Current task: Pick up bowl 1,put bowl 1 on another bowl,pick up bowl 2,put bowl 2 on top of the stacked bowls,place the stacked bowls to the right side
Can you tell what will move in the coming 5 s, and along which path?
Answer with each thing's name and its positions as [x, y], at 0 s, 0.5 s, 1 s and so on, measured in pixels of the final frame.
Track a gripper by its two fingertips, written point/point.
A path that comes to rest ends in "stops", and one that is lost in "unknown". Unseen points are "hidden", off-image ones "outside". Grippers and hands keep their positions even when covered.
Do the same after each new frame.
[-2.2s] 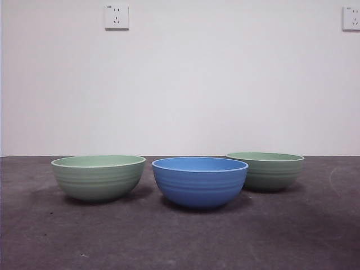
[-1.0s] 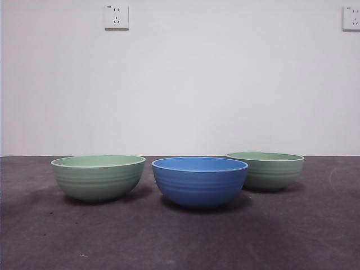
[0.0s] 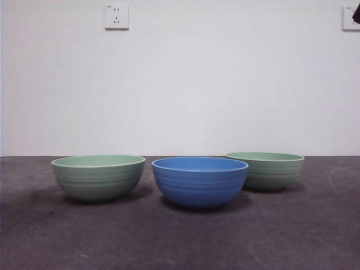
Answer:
green bowl: [265, 172] [265, 172] [265, 172] [265, 172] [265, 172] [265, 172] [265, 171] [265, 169] [244, 148] [216, 121] [199, 156]
right black gripper: outside [341, 7]/[359, 37] [324, 17]/[359, 43] [293, 73]/[345, 94] [274, 125]/[327, 140] [272, 155]/[310, 163] [287, 162]/[301, 164] [297, 160]/[302, 160] [278, 138]/[284, 139] [252, 110]/[258, 111] [235, 142]/[240, 143]

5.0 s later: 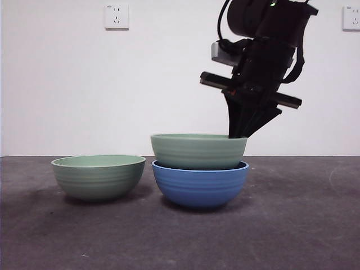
green bowl: [199, 157] [201, 172] [205, 171] [200, 170] stops
green bowl: [98, 178] [98, 178] [98, 178] [98, 178] [98, 178] [98, 178] [107, 149] [146, 117] [196, 128] [200, 151] [198, 158]
left black gripper: outside outside outside [14, 99]/[55, 70] [38, 144]/[85, 133] [45, 168]/[75, 161] [62, 146]/[75, 144] [109, 117]/[115, 118] [158, 133]/[165, 133] [154, 125]/[170, 120] [138, 63]/[173, 48]
right black gripper: [235, 144]/[240, 145] [236, 156]/[242, 156] [215, 133]/[249, 139] [230, 60]/[268, 73] outside outside outside outside outside outside outside

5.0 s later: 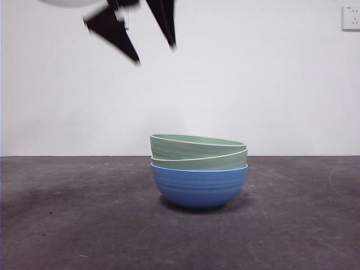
green bowl: [200, 170] [200, 170] [200, 171] [202, 163] [239, 145] [283, 155] [285, 164] stops
green bowl: [198, 158] [198, 158] [198, 158] [201, 151] [239, 133] [283, 143] [284, 153] stops
blue bowl: [200, 182] [200, 182] [200, 182] [202, 175] [239, 155] [283, 164] [285, 174] stops
right black gripper: outside [228, 120]/[276, 136] [222, 167]/[261, 181] [235, 159]/[249, 164] [270, 139]/[283, 143] [312, 148]/[324, 152] [310, 145]/[332, 152] [310, 96]/[349, 108] outside outside outside

